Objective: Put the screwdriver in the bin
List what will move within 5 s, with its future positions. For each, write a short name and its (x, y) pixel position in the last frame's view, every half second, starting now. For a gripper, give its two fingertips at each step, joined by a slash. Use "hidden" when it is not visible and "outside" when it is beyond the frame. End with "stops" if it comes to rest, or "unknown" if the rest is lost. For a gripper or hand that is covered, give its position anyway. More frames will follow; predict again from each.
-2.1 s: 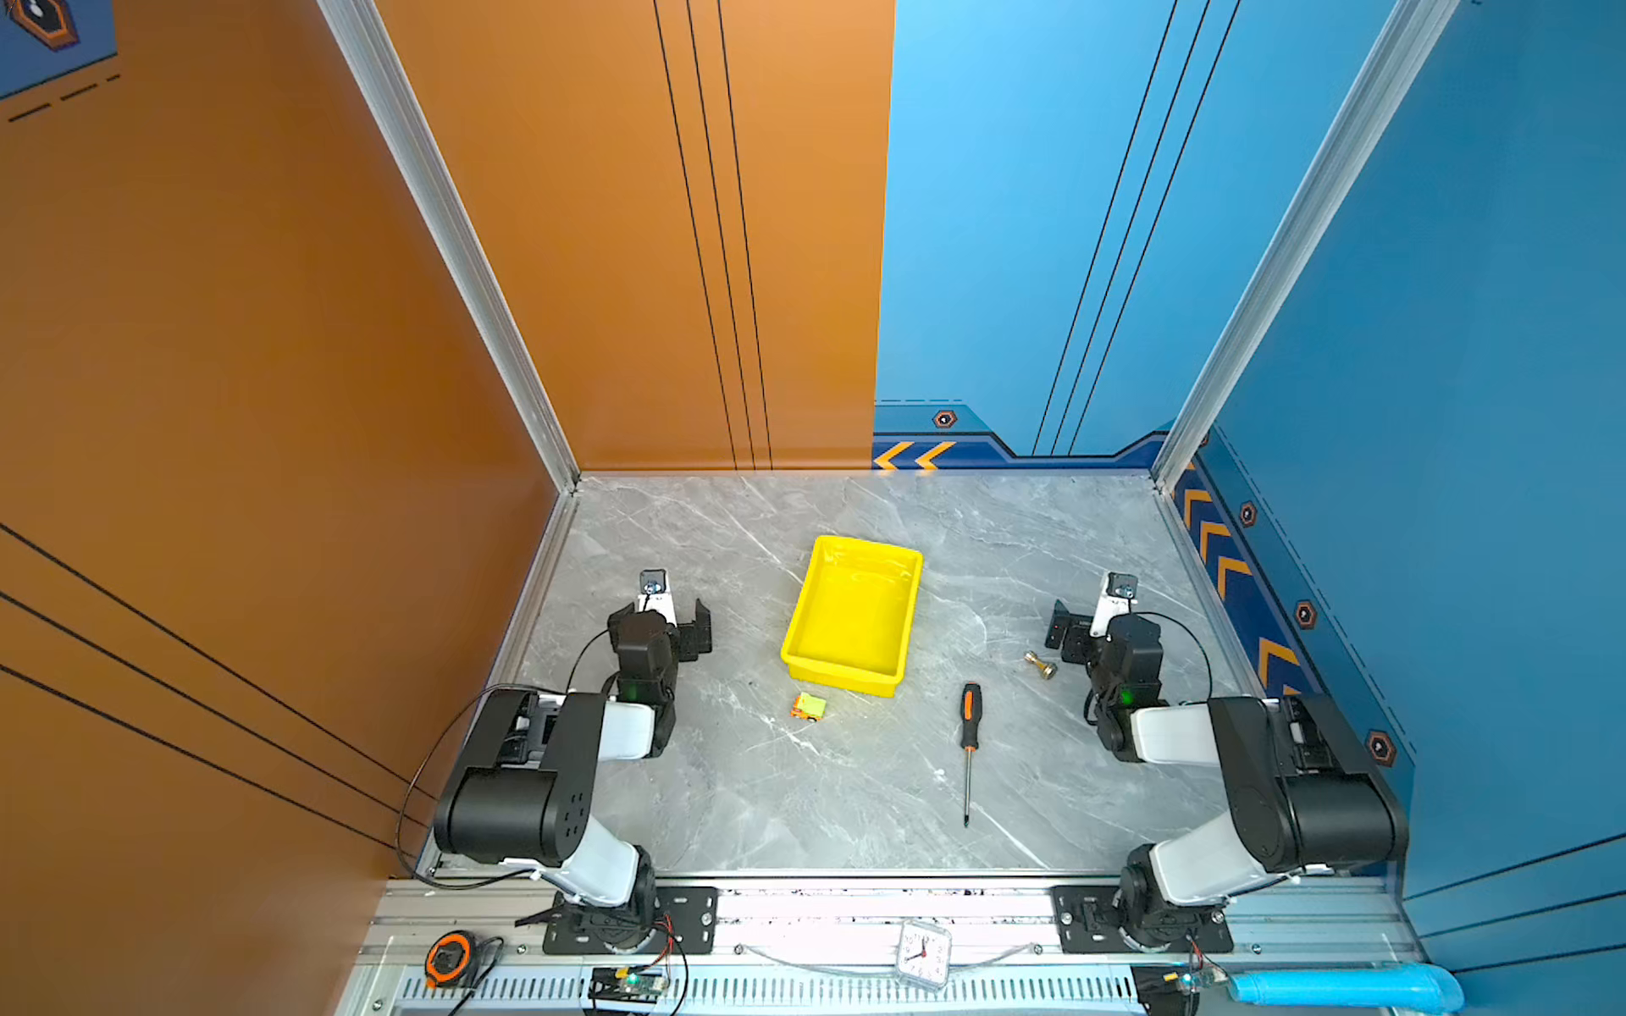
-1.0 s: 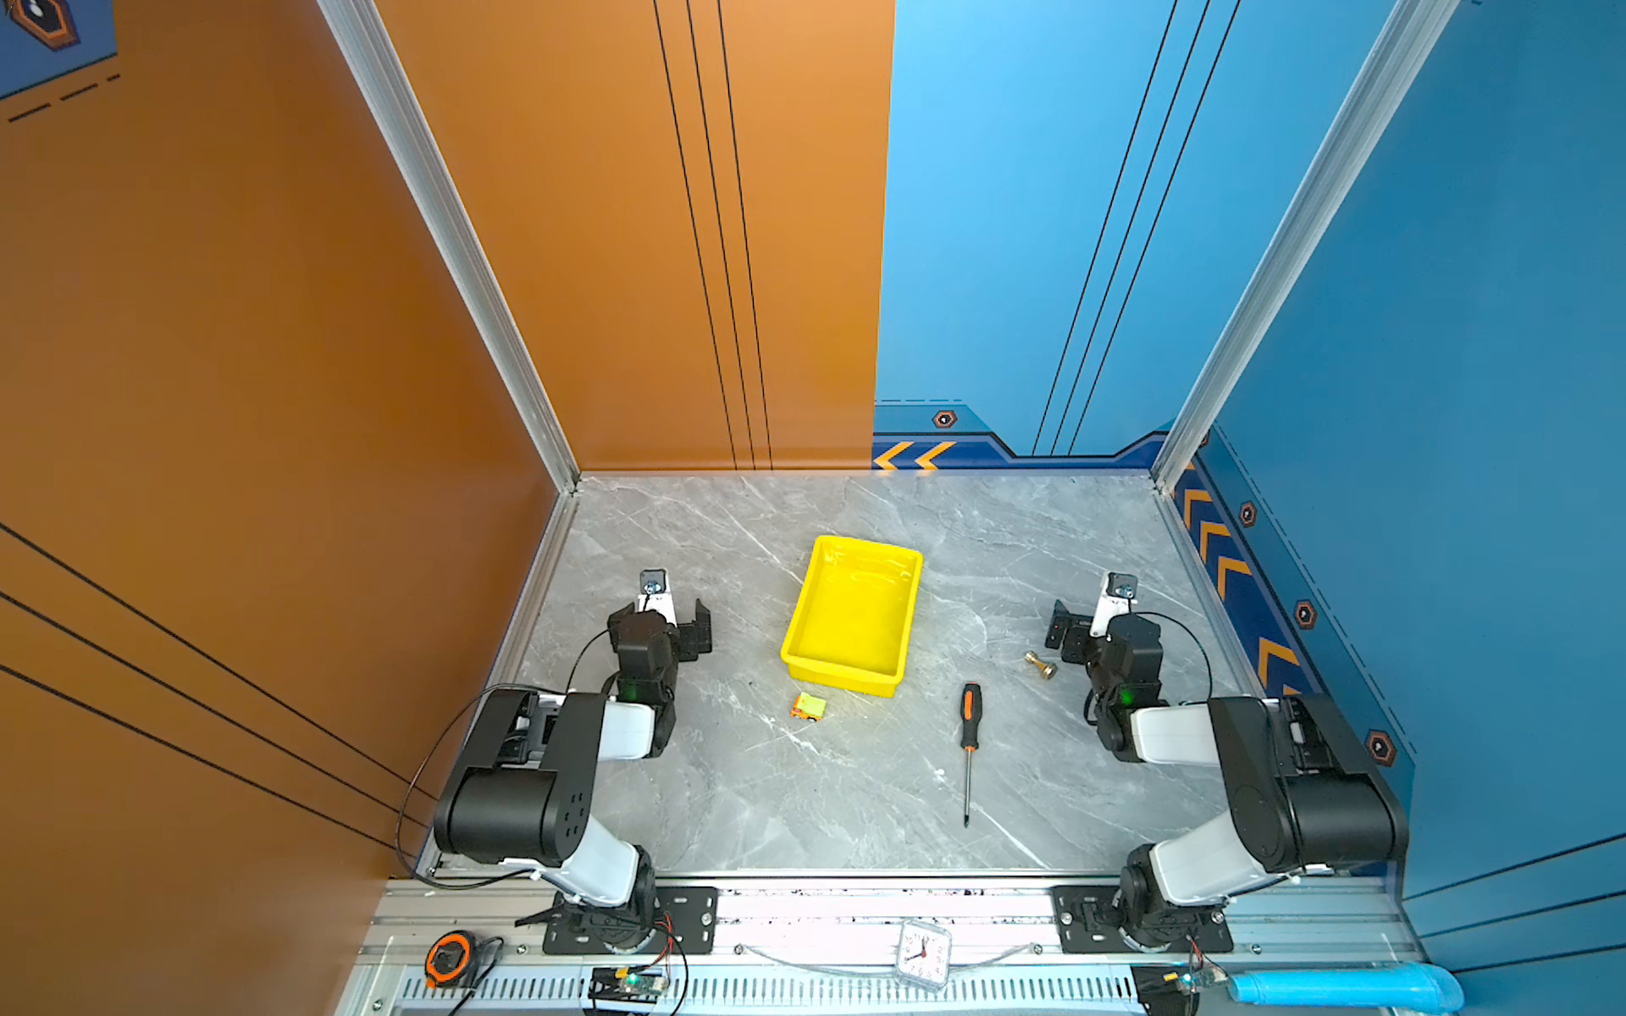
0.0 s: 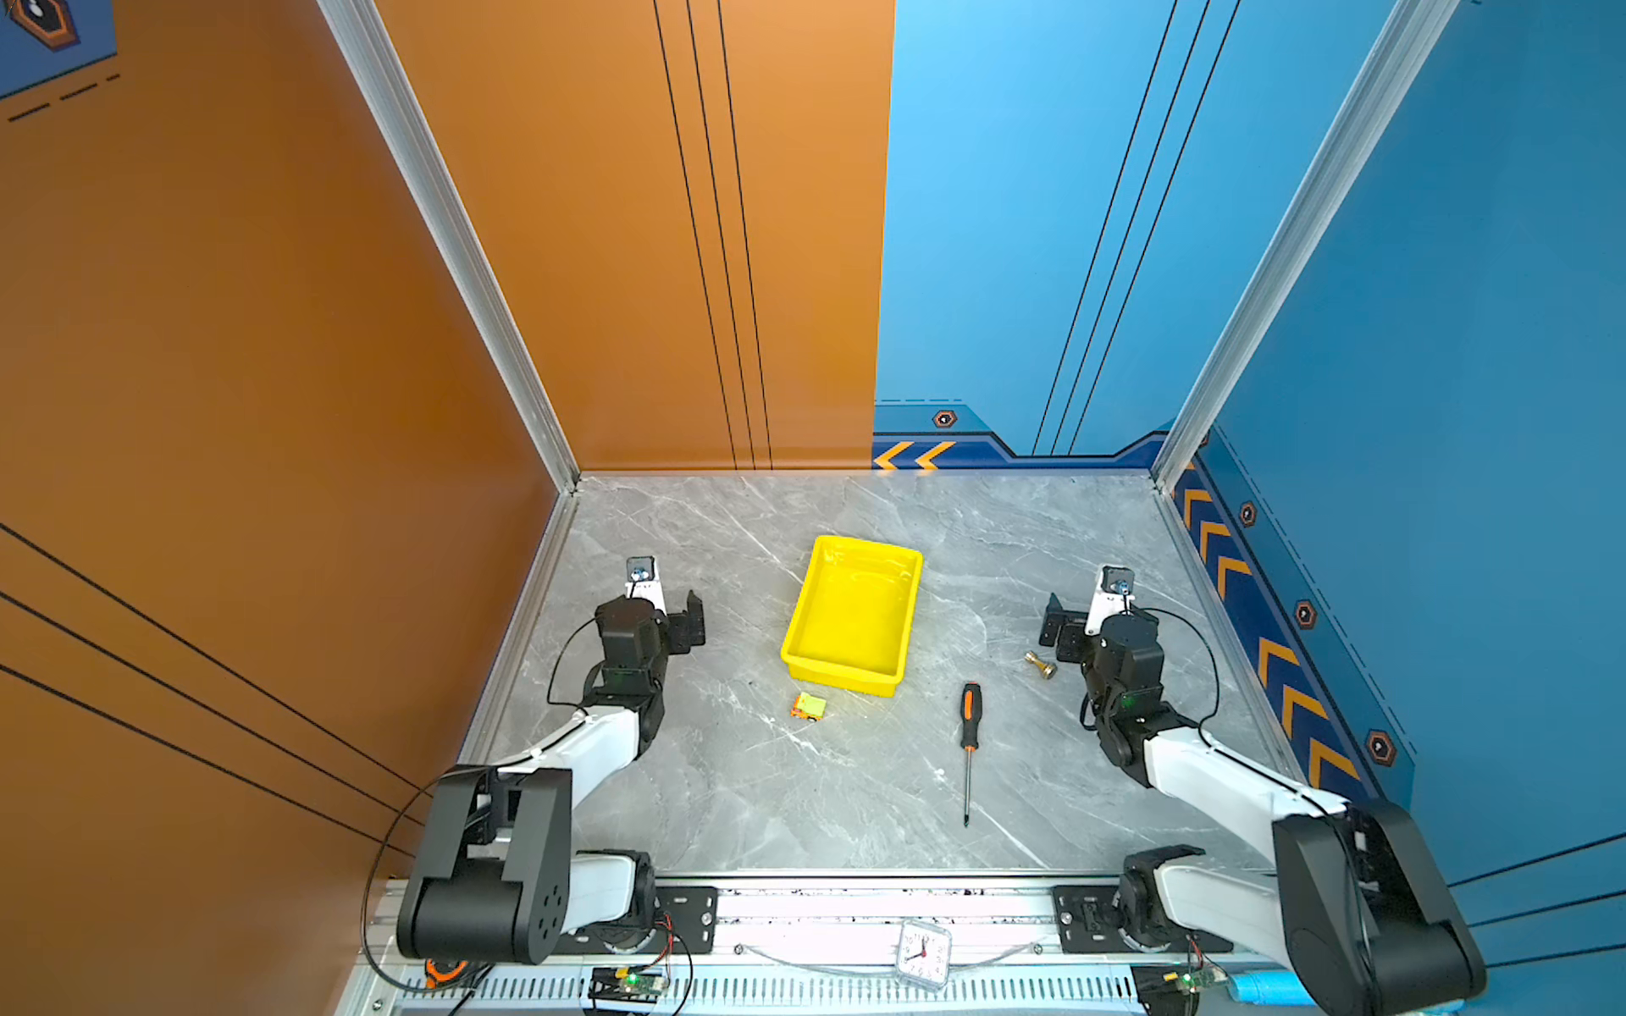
black and orange screwdriver: (968, 744) (968, 744) (968, 744) (968, 744) (968, 744) (970, 744) (970, 731) (956, 667) (896, 611) (867, 592) (860, 596)
left gripper: (617, 599)/(694, 594) (641, 595)/(713, 601) (718, 623)/(772, 647) (777, 649)/(822, 687) (784, 655)/(828, 693) (786, 656)/(829, 694) (771, 646)/(817, 683) (751, 640)/(801, 671) stops
right gripper: (1052, 597)/(1128, 607) (1062, 613)/(1135, 623) (1012, 667)/(1065, 643) (964, 702)/(1006, 676) (958, 707)/(991, 692) (959, 709)/(980, 702) (958, 696)/(979, 691) (948, 634)/(969, 631) (889, 584)/(909, 583) (859, 567)/(880, 568) (852, 573)/(873, 575)

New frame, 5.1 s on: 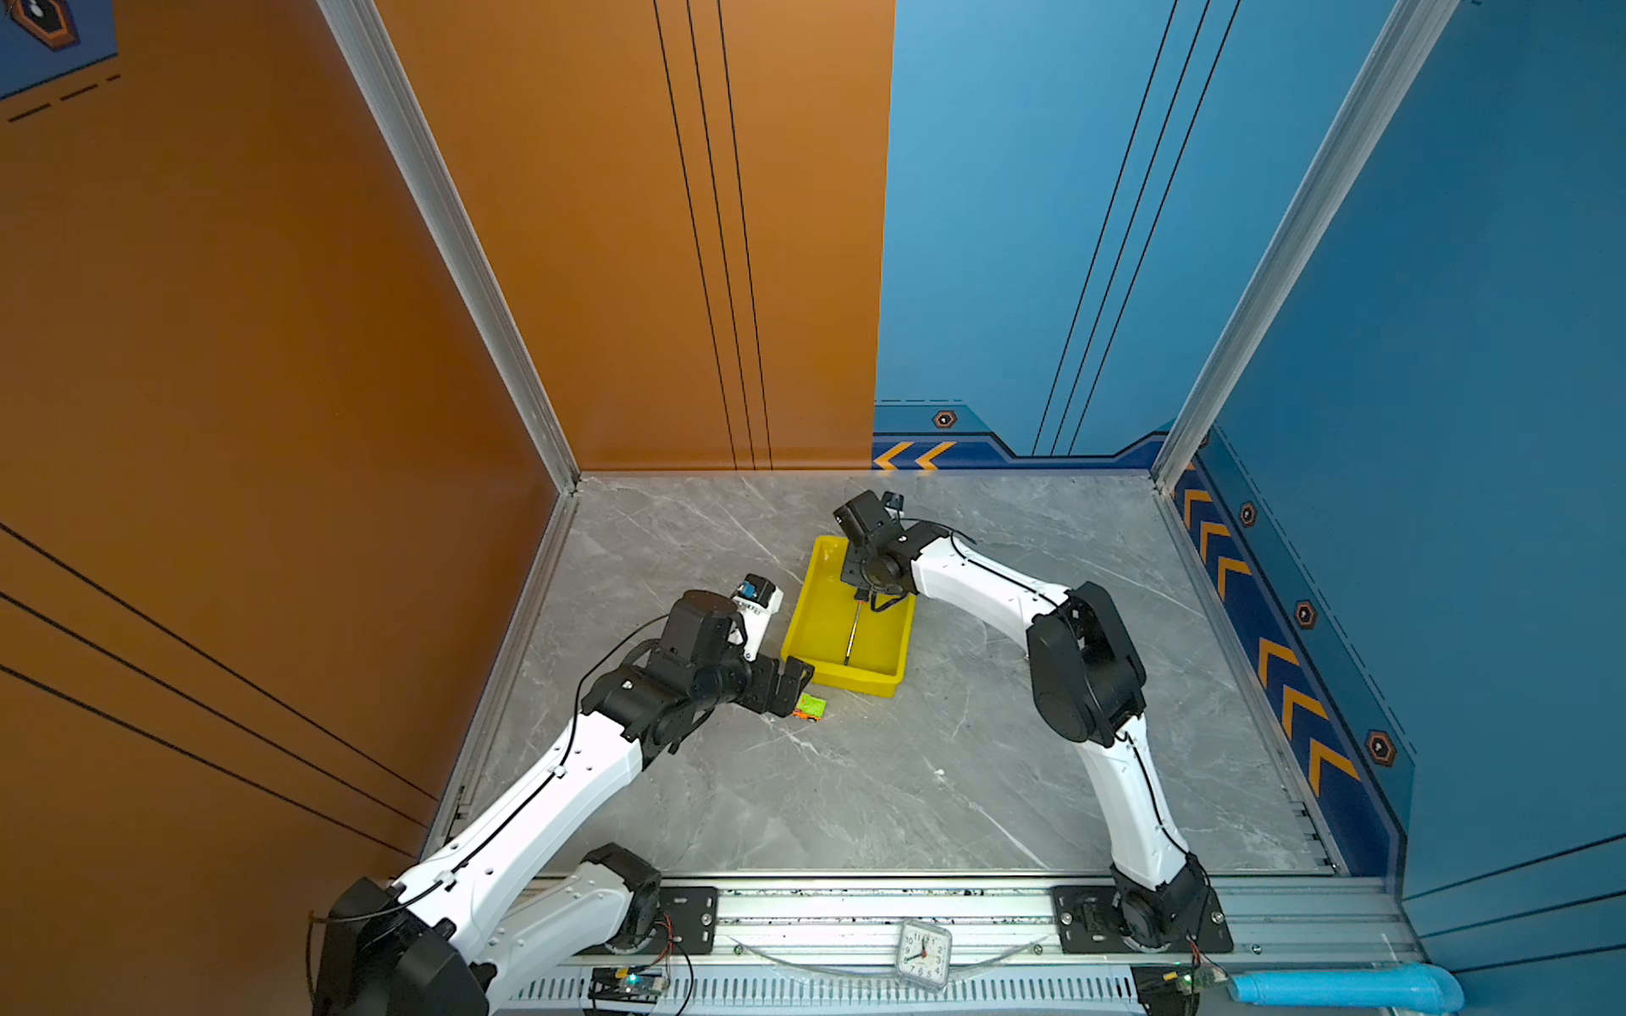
left gripper: (762, 640)/(813, 671) (761, 635)/(812, 665) (756, 635)/(810, 665) (751, 636)/(806, 664) (730, 637)/(789, 658) (689, 641)/(758, 653) (645, 651)/(723, 655) (607, 653)/(688, 648) (611, 634)/(690, 628) (616, 623)/(694, 616) (625, 618)/(701, 613)
right gripper: (851, 574)/(871, 577) (848, 585)/(866, 587) (840, 586)/(863, 589) (824, 577)/(860, 580) (826, 563)/(879, 563) (914, 563)/(991, 565) (1035, 589)/(1127, 596) (1080, 637)/(1161, 650) (1061, 618)/(1137, 628) (1057, 606)/(1134, 616) (1055, 604)/(1131, 614)

